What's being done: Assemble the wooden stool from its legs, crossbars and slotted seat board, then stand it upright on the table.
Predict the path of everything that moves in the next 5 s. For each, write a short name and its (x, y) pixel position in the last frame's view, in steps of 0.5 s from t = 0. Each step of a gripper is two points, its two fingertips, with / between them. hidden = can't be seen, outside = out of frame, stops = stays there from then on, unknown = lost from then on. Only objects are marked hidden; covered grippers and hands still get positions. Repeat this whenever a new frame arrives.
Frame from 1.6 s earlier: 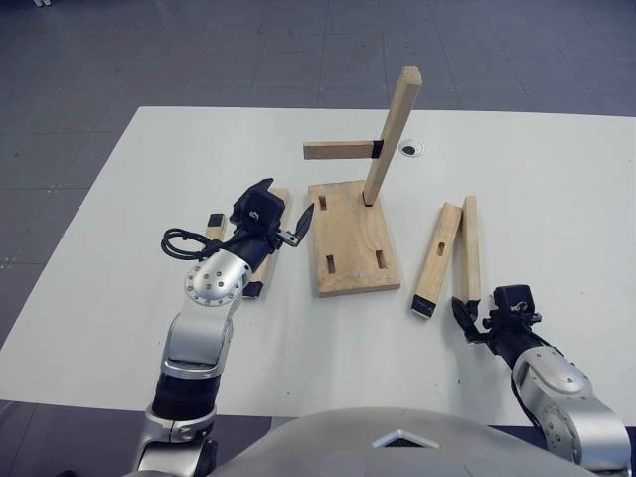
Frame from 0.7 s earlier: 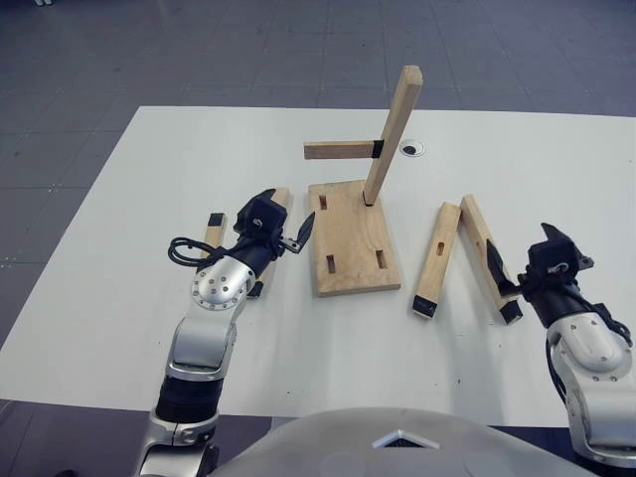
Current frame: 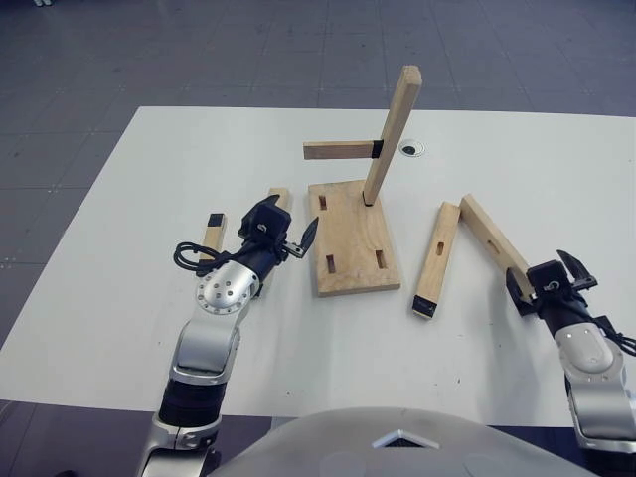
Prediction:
wooden stool leg: (500, 251) (509, 250) (518, 249) (512, 246) (489, 203) (460, 52) (389, 65) (318, 78) (310, 75) (282, 74) (268, 103)
left gripper: (279, 195)/(318, 217) (280, 196)/(318, 218) (280, 197)/(318, 219) (280, 197)/(318, 219) (282, 182)/(321, 201) (300, 130)/(332, 137) (331, 112)/(352, 110) (362, 93)/(372, 83) (352, 94)/(360, 87) (319, 85)/(327, 79) (307, 131)/(320, 135)
right gripper: (508, 267)/(558, 249) (514, 271)/(560, 257) (520, 276)/(562, 264) (509, 278)/(543, 269) (486, 236)/(512, 234) (451, 92)/(468, 94) (404, 130)/(424, 124) (357, 168)/(381, 155) (361, 184)/(379, 169) (368, 231)/(372, 207) (376, 246)/(392, 220)

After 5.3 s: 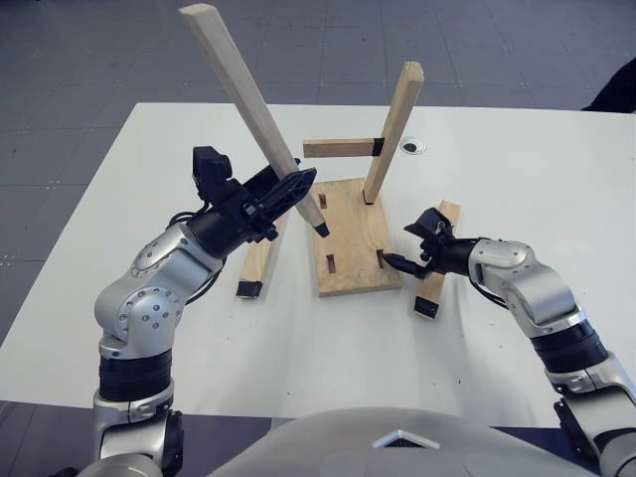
slotted wooden seat board: (353, 237) (353, 237) (356, 241) (383, 245) (400, 244) (389, 245) (383, 246) (402, 249) (401, 249) (396, 251) (384, 254)
wooden stool leg: (393, 134) (393, 134) (396, 137) (405, 136) (410, 134) (403, 133) (400, 134) (414, 138) (417, 137) (414, 137) (404, 140)
short wooden crossbar: (343, 148) (343, 148) (346, 152) (363, 161) (373, 165) (364, 164) (358, 164) (375, 169) (375, 167) (370, 167) (360, 169)
wooden stool leg: (259, 120) (261, 120) (252, 114) (275, 130) (300, 142) (305, 151) (310, 166) (315, 173) (318, 168) (320, 171) (310, 176)
wooden stool leg: (437, 259) (437, 259) (437, 259) (459, 255) (475, 248) stops
left gripper: (299, 159)/(316, 169) (301, 159)/(319, 169) (291, 153)/(309, 164) (299, 163)/(322, 175) (319, 165)/(343, 179) (322, 169)/(347, 180) (322, 180)/(347, 192) (328, 186)/(352, 198) (332, 181)/(356, 194) (333, 184)/(357, 198) (326, 189)/(348, 205)
right gripper: (382, 255)/(404, 228) (381, 255)/(404, 228) (383, 263)/(403, 232) (417, 257)/(427, 219) (441, 246)/(445, 206) (430, 250)/(435, 208) (423, 255)/(427, 213) (442, 257)/(438, 217) (433, 232)/(438, 191) (415, 217)/(421, 177) (397, 211)/(404, 172)

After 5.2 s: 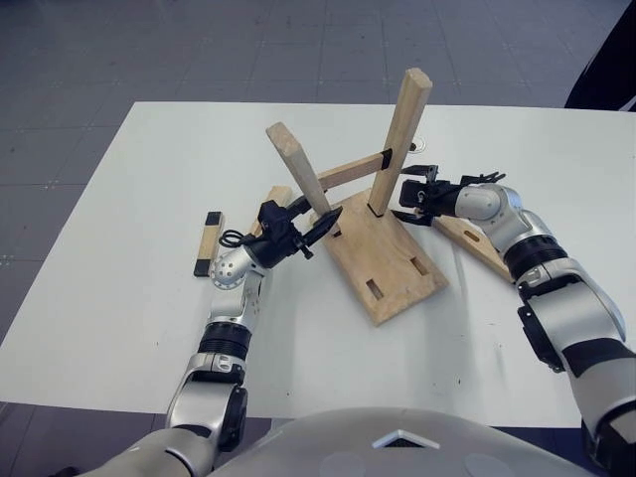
slotted wooden seat board: (378, 255) (372, 254) (367, 254) (364, 254) (367, 257) (366, 258) (362, 258) (359, 259) (356, 263) (355, 262) (323, 242)
wooden stool leg: (399, 141) (383, 141) (365, 140) (356, 141) (356, 144) (359, 146) (349, 146) (343, 149) (335, 153) (333, 153) (272, 143)
short wooden crossbar: (355, 170) (345, 171) (331, 174) (324, 177) (325, 179) (326, 182) (319, 183) (315, 187) (310, 193) (309, 193) (250, 188)
wooden stool leg: (304, 179) (308, 188) (298, 197) (296, 201) (307, 206) (315, 211) (293, 206) (292, 211) (288, 219) (293, 222) (223, 207)
left gripper: (322, 191)/(343, 207) (318, 198)/(340, 215) (305, 206)/(332, 219) (302, 210)/(329, 222) (308, 214)/(335, 226) (311, 216)/(338, 230) (298, 216)/(326, 226) (297, 222)/(326, 230) (293, 230)/(323, 237) (294, 230)/(324, 238) (243, 222)/(272, 222)
right gripper: (391, 210)/(399, 171) (391, 163)/(412, 119) (388, 105)/(424, 59) (309, 154)/(318, 97) (315, 175)/(303, 121) (396, 213)/(402, 161) (410, 257)/(404, 217) (410, 255)/(405, 216) (408, 255)/(403, 215) (406, 254)/(403, 215) (421, 263)/(419, 225)

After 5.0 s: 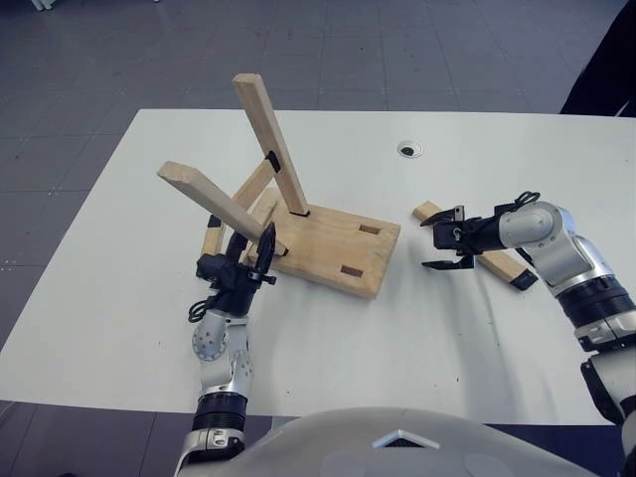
slotted wooden seat board: (323, 242) (341, 246) (356, 250) (357, 252) (358, 252) (355, 255) (374, 252) (374, 251) (374, 251) (380, 255) (384, 257)
wooden stool leg: (272, 143) (307, 140) (335, 139) (333, 141) (333, 142) (326, 146) (348, 143) (347, 141) (346, 140) (354, 144) (358, 147)
short wooden crossbar: (250, 188) (282, 181) (308, 176) (306, 179) (305, 180) (303, 186) (325, 184) (324, 182) (323, 182) (332, 188) (339, 192)
wooden stool leg: (223, 207) (261, 202) (291, 199) (282, 199) (280, 199) (293, 212) (324, 208) (323, 208) (322, 208) (333, 212) (340, 215)
left gripper: (243, 222)/(272, 222) (272, 214)/(300, 220) (294, 209)/(322, 219) (291, 212)/(319, 219) (289, 214)/(319, 221) (291, 232)/(335, 257) (261, 221)/(309, 247) (234, 187)/(281, 211) (268, 163)/(307, 192) (281, 161)/(316, 195) (287, 160)/(323, 195)
right gripper: (421, 263)/(419, 225) (393, 247)/(395, 209) (372, 235)/(377, 197) (385, 237)/(390, 198) (391, 238)/(396, 200) (391, 242)/(397, 206) (410, 238)/(417, 202) (392, 228)/(402, 195) (364, 248)/(367, 229) (340, 228)/(345, 204) (334, 225)/(348, 198)

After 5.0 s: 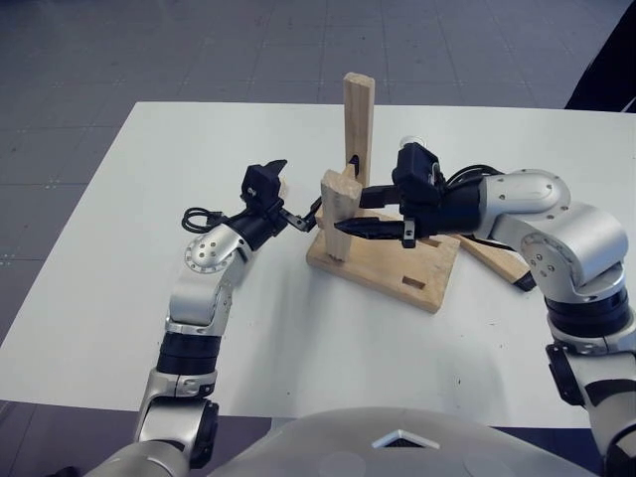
slotted wooden seat board: (384, 257) (382, 255) (380, 252) (379, 249) (379, 248) (379, 245) (380, 241) stops
wooden stool leg: (358, 147) (354, 146) (349, 146) (344, 148) (344, 148) (343, 146) (341, 144) stops
wooden stool leg: (340, 215) (341, 218) (343, 224) (345, 227) (346, 224) (348, 227) stops
left gripper: (287, 160)/(323, 195) (288, 160)/(325, 194) (288, 160)/(328, 192) (278, 172)/(324, 202) (267, 185)/(318, 217) (277, 177)/(327, 212) (286, 169)/(336, 208) (275, 188)/(321, 227) (278, 186)/(324, 227) (285, 184)/(330, 226) (288, 182)/(333, 224)
right gripper: (334, 225)/(348, 198) (338, 225)/(350, 200) (341, 231)/(353, 206) (343, 235)/(357, 208) (344, 231)/(358, 203) (346, 236)/(360, 208) (348, 240)/(361, 212) (348, 236)/(363, 209) (349, 234)/(363, 207) (349, 234)/(363, 207) (347, 239)/(359, 211)

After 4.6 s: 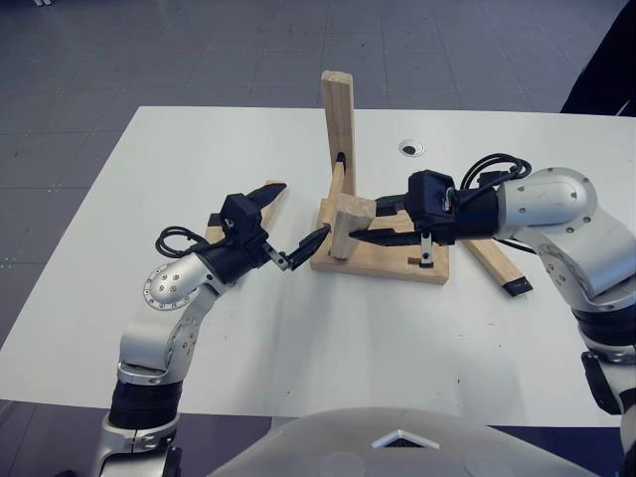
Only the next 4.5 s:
slotted wooden seat board: (380, 241) (378, 236) (379, 235) (381, 236) (378, 238) (374, 240) (373, 239) (373, 238) (364, 222) (362, 221)
wooden stool leg: (341, 143) (336, 140) (332, 142) (330, 146) (324, 149) (317, 151) (317, 150) (317, 149) (306, 134) (300, 132)
short wooden crossbar: (334, 194) (330, 192) (331, 193) (334, 195) (331, 198) (324, 202) (324, 201) (324, 201) (318, 190) (311, 186)
wooden stool leg: (350, 226) (348, 230) (356, 228) (371, 221) (372, 223) (363, 229) (359, 231) (356, 234) (347, 229) (325, 222)
left gripper: (286, 184)/(331, 226) (289, 182)/(333, 224) (287, 165)/(330, 216) (282, 139)/(324, 203) (313, 153)/(322, 212) (355, 189)/(323, 230) (345, 199)/(322, 225) (335, 210)/(322, 220) (331, 201)/(317, 210) (321, 195)/(307, 205)
right gripper: (349, 234)/(363, 207) (346, 241)/(358, 212) (356, 237)/(370, 205) (376, 226)/(392, 190) (376, 228)/(394, 191) (366, 237)/(385, 201) (362, 240)/(380, 205) (359, 243)/(376, 209) (352, 238)/(363, 206) (331, 232)/(338, 201)

